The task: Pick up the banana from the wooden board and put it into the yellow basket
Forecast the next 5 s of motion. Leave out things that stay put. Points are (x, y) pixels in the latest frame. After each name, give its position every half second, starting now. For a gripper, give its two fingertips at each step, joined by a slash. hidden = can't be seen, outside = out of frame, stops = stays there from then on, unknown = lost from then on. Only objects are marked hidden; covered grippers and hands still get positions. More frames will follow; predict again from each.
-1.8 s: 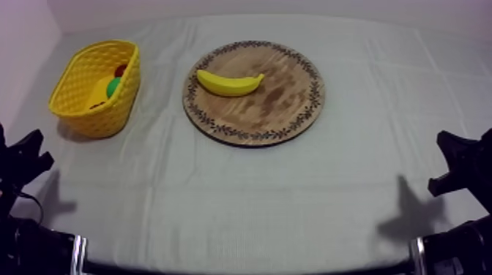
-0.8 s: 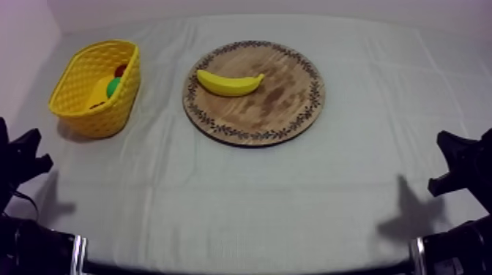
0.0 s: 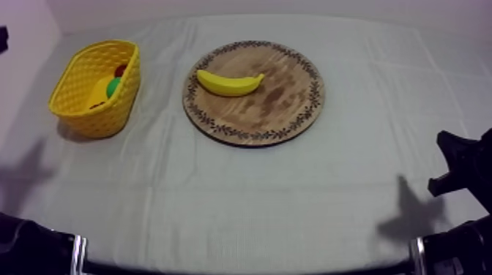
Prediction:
robot's left gripper: (5, 38)/(5, 38) outside outside outside outside (201, 31)/(201, 31) (192, 25)/(199, 56) (192, 34)/(197, 73) (207, 58)/(210, 94) (212, 71)/(214, 103) (216, 78)/(216, 99)

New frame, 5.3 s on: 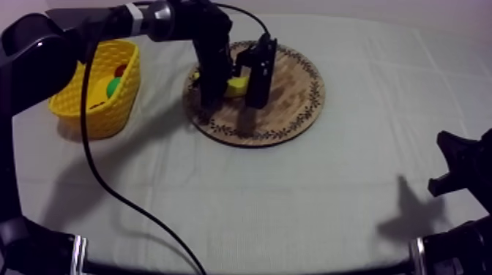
yellow banana: (228, 85) (213, 67) (161, 29) (102, 9) (89, 28) (85, 47) (84, 65) (94, 89) stops
robot's left gripper: (217, 81)/(217, 95) (212, 69)/(213, 82) (168, 20)/(172, 34) outside (80, 19)/(93, 21) (80, 55)/(93, 57) (81, 63)/(94, 64) (67, 66)/(100, 68) (62, 55)/(90, 57) (54, 19)/(56, 19) (15, 16)/(15, 15)

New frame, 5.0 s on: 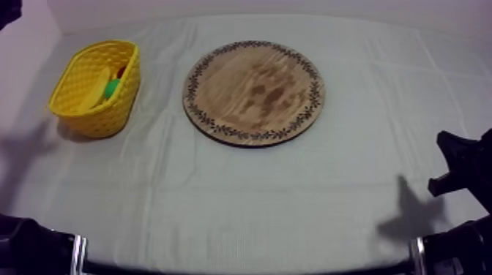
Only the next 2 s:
robot's left gripper: (15, 16)/(15, 15) (8, 83)/(8, 83) (30, 126)/(30, 126) (38, 136)/(38, 136) (38, 136)/(38, 136)

